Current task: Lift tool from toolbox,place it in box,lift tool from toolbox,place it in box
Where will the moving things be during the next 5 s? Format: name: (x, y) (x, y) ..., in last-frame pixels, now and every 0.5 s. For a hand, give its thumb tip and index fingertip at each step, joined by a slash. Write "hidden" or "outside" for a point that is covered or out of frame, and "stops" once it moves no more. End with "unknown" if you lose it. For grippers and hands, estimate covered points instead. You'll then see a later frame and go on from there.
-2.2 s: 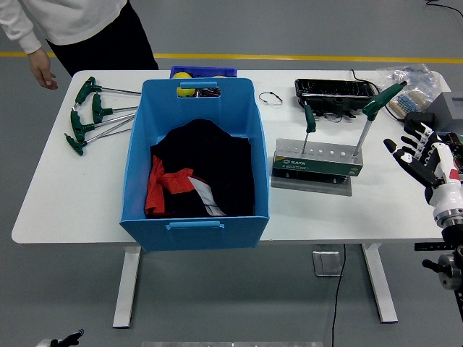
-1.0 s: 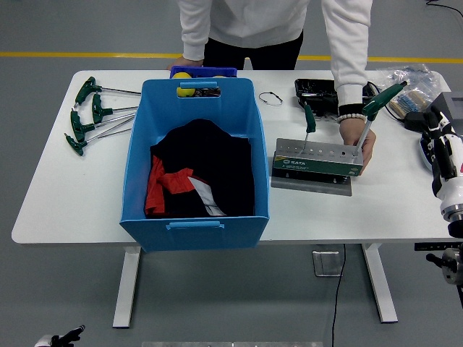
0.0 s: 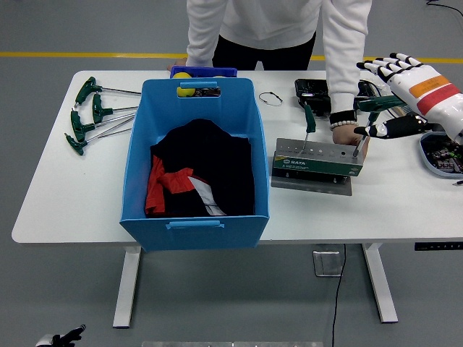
right robot hand: (354, 130)/(357, 65) (362, 121)/(360, 70) (370, 129)/(361, 88) (374, 133)/(369, 97) (378, 135)/(381, 104) (374, 137)/(381, 116) (373, 137)/(381, 117) (374, 137)/(382, 115) (374, 135)/(383, 112) (366, 128)/(382, 107) (363, 128)/(381, 108)

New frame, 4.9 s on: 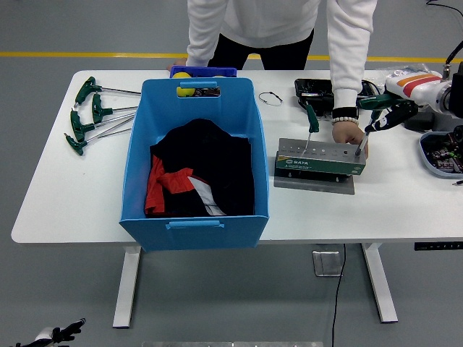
large green T-handle hex key: (379, 117) (376, 114) (375, 111) (375, 110) (376, 108) (375, 104) (377, 94) (383, 79) (378, 44) (337, 16) (264, 42)
right robot hand: (365, 130)/(382, 108) (358, 121)/(376, 106) (354, 113)/(372, 103) (354, 111)/(372, 102) (356, 108)/(373, 100) (357, 102)/(374, 93) (362, 89)/(379, 81) (371, 70)/(389, 61) (372, 34)/(391, 24) (340, 8)/(358, 2) (264, 42)/(278, 27)
left robot hand: (85, 320)/(81, 331) (85, 320)/(81, 332) (85, 323)/(81, 334) (85, 325)/(81, 336) (85, 324)/(81, 335) (85, 323)/(81, 334) (84, 324)/(80, 335) (83, 326)/(79, 337) (82, 328)/(77, 340) (81, 328)/(77, 339) (80, 325)/(77, 336)
human hand on the right: (345, 148)/(366, 158) (344, 147)/(366, 159) (342, 147)/(363, 158) (342, 147)/(363, 158) (341, 147)/(362, 158) (340, 147)/(361, 158) (339, 147)/(359, 158) (338, 144)/(358, 153) (301, 139)/(322, 147) (274, 139)/(295, 146) (274, 141)/(293, 147)

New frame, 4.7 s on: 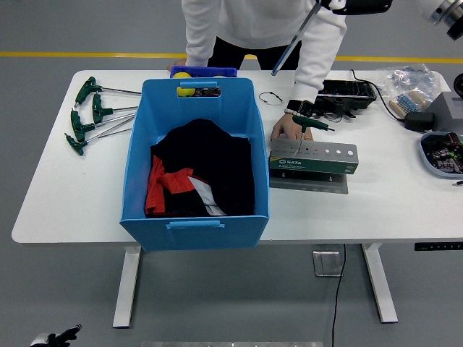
large green T-handle hex key: (313, 10) (231, 63) (205, 129) (221, 155) (219, 164) (210, 179) (198, 202) (159, 212) (137, 194) (141, 148) (170, 163)
right robot hand: (320, 3)/(336, 0) (226, 69)/(239, 45) (200, 129)/(210, 107) (216, 155)/(224, 134) (214, 166)/(222, 145) (206, 179)/(198, 143) (203, 182)/(182, 133) (216, 154)/(196, 103) (248, 131)/(235, 82) (282, 126)/(277, 79) (303, 124)/(306, 81)
human hand on the left: (182, 71)/(168, 69) (182, 71)/(168, 69) (182, 71)/(168, 69) (182, 71)/(168, 69) (182, 71)/(168, 69) (182, 71)/(168, 69) (182, 71)/(168, 69) (158, 48)/(151, 54) (159, 123)/(145, 129) (177, 155)/(163, 160) (190, 156)/(182, 161)

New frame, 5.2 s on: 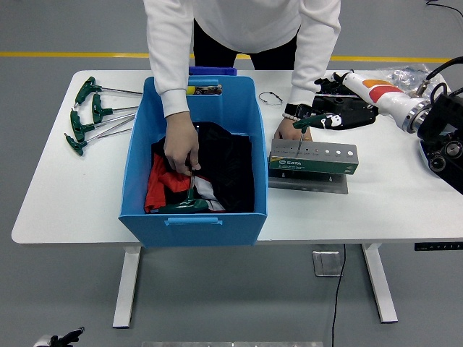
small green T-handle hex key: (307, 128) (308, 132) (308, 133) (308, 133) (308, 133) (307, 134) (307, 134) (310, 135) (315, 137) (315, 136) (314, 129)
green and grey metal tool rack: (312, 166) (313, 169) (313, 169) (313, 169) (313, 169) (313, 169) (313, 169) (317, 169) (320, 171) stops
right robot hand: (310, 124)/(315, 82) (297, 130)/(297, 86) (286, 148)/(278, 110) (286, 153)/(280, 124) (294, 161)/(293, 137) (301, 165)/(301, 142) (303, 166)/(304, 143) (307, 166)/(310, 145) (310, 166)/(315, 145) (303, 159)/(313, 139) (298, 144)/(308, 126)
left robot hand: (84, 329)/(79, 340) (83, 325)/(78, 336) (82, 320)/(77, 331) (81, 315)/(77, 326) (82, 312)/(77, 323) (82, 312)/(77, 322) (81, 310)/(76, 321) (82, 309)/(77, 320) (81, 309)/(77, 320) (81, 310)/(77, 321) (81, 314)/(76, 324)
human hand on the left: (196, 168)/(188, 174) (144, 48)/(144, 60) (162, 59)/(144, 57) (168, 74)/(152, 73) stops
human hand on the right: (274, 142)/(294, 147) (275, 145)/(294, 150) (275, 146)/(294, 151) (275, 146)/(294, 151) (276, 146)/(294, 151) (276, 146)/(294, 151) (276, 146)/(294, 151) (281, 145)/(297, 151) (283, 147)/(301, 153) stops

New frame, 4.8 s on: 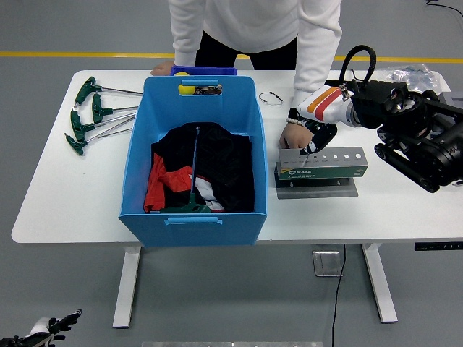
small green T-handle hex key: (314, 132) (313, 124) (310, 112) (292, 86) (229, 113) (197, 150) hidden hidden hidden hidden hidden
green and grey metal tool rack: (320, 172) (320, 172) (320, 172) (311, 160) stops
right robot hand: (300, 153)/(310, 132) (295, 132)/(305, 117) (289, 119)/(302, 100) (266, 98)/(285, 76) (208, 133)/(221, 103) (188, 174)/(187, 145) (195, 180)/(171, 136) (213, 167)/(188, 117) (261, 129)/(254, 75) (333, 94)/(332, 60) (383, 94)/(376, 78)
left robot hand: (81, 312)/(77, 322) (80, 317)/(76, 327) (80, 318)/(75, 329) (79, 319)/(74, 330) (79, 318)/(75, 329) (81, 314)/(76, 325) (82, 316)/(77, 327) (83, 317)/(78, 327) (84, 317)/(79, 328) (84, 318)/(80, 329) (84, 322)/(80, 333)
human hand on the left: (168, 74)/(152, 73) (168, 74)/(152, 73) (168, 74)/(152, 73) (178, 36)/(173, 39) outside outside outside outside outside outside outside
human hand on the right: (281, 150)/(300, 154) (281, 150)/(300, 154) (284, 147)/(297, 152) (281, 128)/(290, 136) (230, 61)/(237, 66) (148, 43)/(154, 47) outside outside outside outside outside

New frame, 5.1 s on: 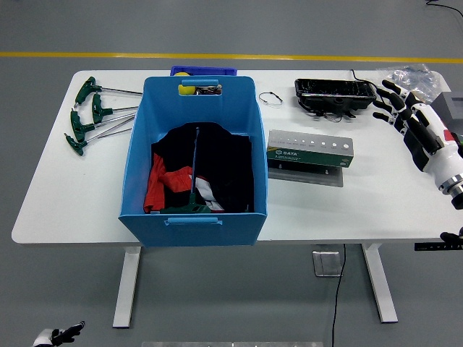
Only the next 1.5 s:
right robot hand: (391, 95)/(383, 82) (418, 110)/(407, 103) (425, 117)/(413, 108) (423, 114)/(411, 106)
left robot hand: (84, 323)/(80, 334) (82, 330)/(77, 341) (82, 333)/(78, 344) (84, 328)/(80, 339)

